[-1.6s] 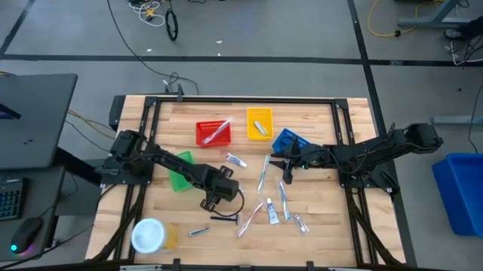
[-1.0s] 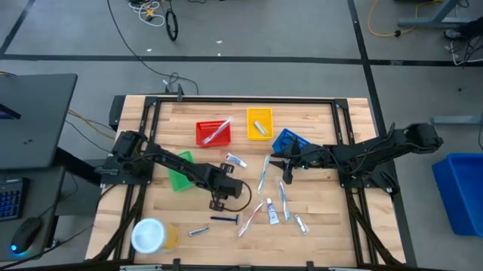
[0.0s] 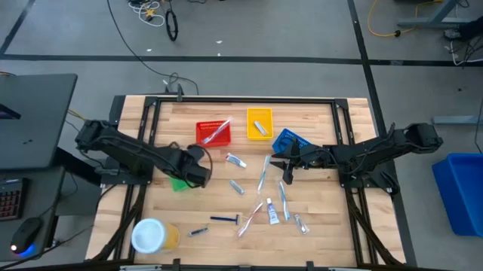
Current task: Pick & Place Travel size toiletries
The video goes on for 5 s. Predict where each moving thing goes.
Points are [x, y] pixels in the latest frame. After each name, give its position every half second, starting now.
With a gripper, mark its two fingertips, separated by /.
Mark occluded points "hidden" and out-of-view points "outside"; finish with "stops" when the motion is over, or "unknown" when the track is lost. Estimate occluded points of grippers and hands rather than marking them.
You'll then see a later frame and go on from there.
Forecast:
robot's left gripper: [191, 160]/[194, 164] [183, 168]/[188, 171] [186, 167]/[193, 171] [218, 156]/[224, 161] [249, 184]/[252, 192] [250, 185]/[252, 193] [250, 185]/[253, 193] [251, 185]/[253, 193] [251, 206]/[252, 215] [250, 210]/[252, 221] [245, 207]/[247, 216]
robot's right gripper: [270, 162]/[272, 157] [270, 162]/[272, 157] [270, 162]/[272, 157] [270, 162]/[272, 157] [270, 162]/[271, 157] [270, 167]/[271, 161] [269, 183]/[269, 174] [270, 197]/[269, 188] stops

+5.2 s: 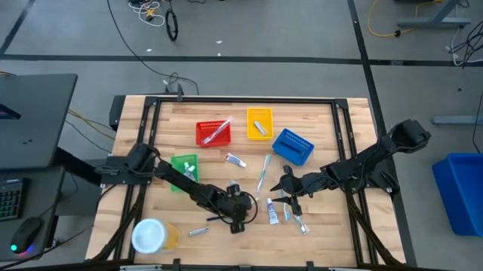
wrapped pink toothbrush: [247, 215] [243, 205] [241, 199] hidden [219, 135] stops
robot's left gripper: [245, 206]/[246, 214] [246, 208]/[246, 209] [234, 169]/[235, 170] [222, 129]/[223, 130] [218, 129]/[219, 130] [217, 128]/[221, 132] [214, 128]/[218, 132] [218, 134]/[222, 138] [220, 138]/[223, 142] stops
robot's right gripper: [272, 200]/[270, 191] [272, 200]/[270, 191] [272, 200]/[271, 192] [272, 200]/[271, 192] [273, 200]/[271, 192] [273, 200]/[273, 190] [296, 220]/[297, 211] [301, 225]/[303, 217] [298, 221]/[301, 214] [298, 217]/[299, 215] [285, 178]/[286, 177]

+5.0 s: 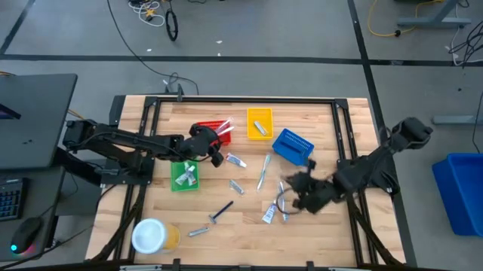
dark blue razor: [221, 212] [221, 212] [221, 212] [221, 212] [221, 212] [221, 212] hidden hidden hidden hidden [252, 184]
robot's left gripper: [221, 137]/[224, 141] [222, 137]/[225, 141] [222, 137]/[225, 141] [222, 138]/[225, 142] [228, 161]/[230, 165] [238, 192]/[239, 196] [223, 204]/[225, 213] [219, 208]/[221, 215] [230, 205]/[231, 206] [243, 191]/[243, 193] [247, 187]/[247, 189]
robot's right gripper: [285, 178]/[286, 177] [263, 128]/[264, 127] [256, 127]/[258, 125] [251, 132]/[254, 126] [245, 165]/[245, 157] [249, 175]/[248, 167] [252, 184]/[251, 176] [253, 185]/[252, 177] [255, 196]/[253, 188] [253, 196]/[251, 186] [255, 192]/[253, 184]

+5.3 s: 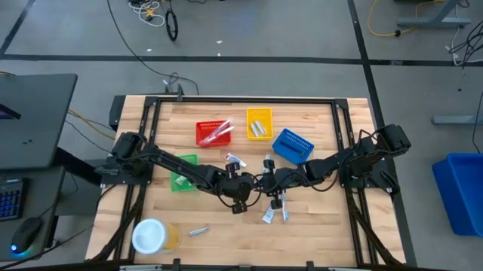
dark blue razor: [252, 184] [254, 182] [259, 174] [273, 151] hidden hidden hidden hidden hidden hidden hidden
robot's left gripper: [248, 187]/[248, 189] [248, 183]/[249, 187] [248, 178]/[250, 183] [229, 147]/[232, 151] [237, 154]/[238, 157] [246, 157]/[247, 160] [245, 160]/[246, 163] [241, 162]/[242, 170] [239, 157]/[240, 165] [238, 160]/[239, 167] [239, 162]/[241, 165]
robot's right gripper: [254, 190]/[254, 186] [255, 186]/[254, 185] [260, 178]/[260, 177] [287, 149]/[288, 147] [297, 151]/[298, 150] [294, 148]/[295, 147] [285, 146]/[289, 142] [271, 147]/[274, 139] [270, 148]/[272, 140] [267, 145]/[269, 136] [267, 145]/[270, 137]

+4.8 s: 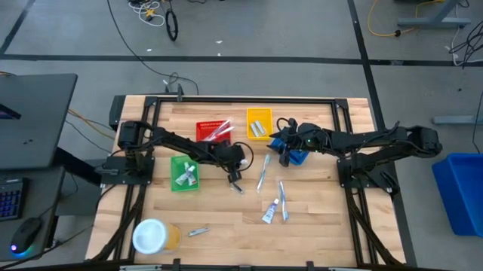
white toothpaste tube: [236, 160] [228, 157] [198, 154] [186, 164] hidden [186, 177] stops
robot's left gripper: [239, 162]/[240, 165] [233, 162]/[234, 165] [194, 157]/[196, 159] [183, 165]/[186, 166] [187, 163]/[193, 166] [207, 156]/[213, 162] [226, 157]/[231, 163] [226, 155]/[231, 162] [226, 155]/[231, 162] [226, 155]/[231, 162] [227, 161]/[231, 169]
robot's right gripper: [267, 145]/[269, 137] [268, 146]/[270, 137] [269, 147]/[271, 139] [269, 147]/[271, 139] [269, 147]/[271, 139] [269, 147]/[271, 139] [268, 151]/[270, 143] [266, 181]/[263, 171] [264, 179]/[260, 171] [262, 178]/[261, 176] [251, 172]/[251, 172]

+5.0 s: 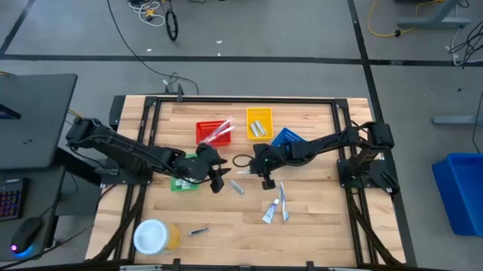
wrapped teal toothbrush: [255, 172] [250, 176] [249, 177] [248, 176] [247, 175] [244, 174] [230, 157] [216, 137] [211, 131] [214, 130] [216, 130]
robot's left gripper: [227, 161]/[231, 169] [236, 172]/[239, 179] [237, 175]/[239, 183] [238, 174]/[239, 182] [240, 176]/[241, 181] [239, 176]/[240, 177] [230, 158]/[231, 160] [206, 133]/[207, 135] stops
robot's right gripper: [251, 172]/[251, 172] [245, 180]/[245, 180] [243, 180]/[243, 179] [242, 179]/[242, 179] [242, 180]/[242, 179] [242, 173]/[241, 168] [256, 159]/[256, 152] [258, 160]/[258, 153] [253, 160]/[253, 150] stops

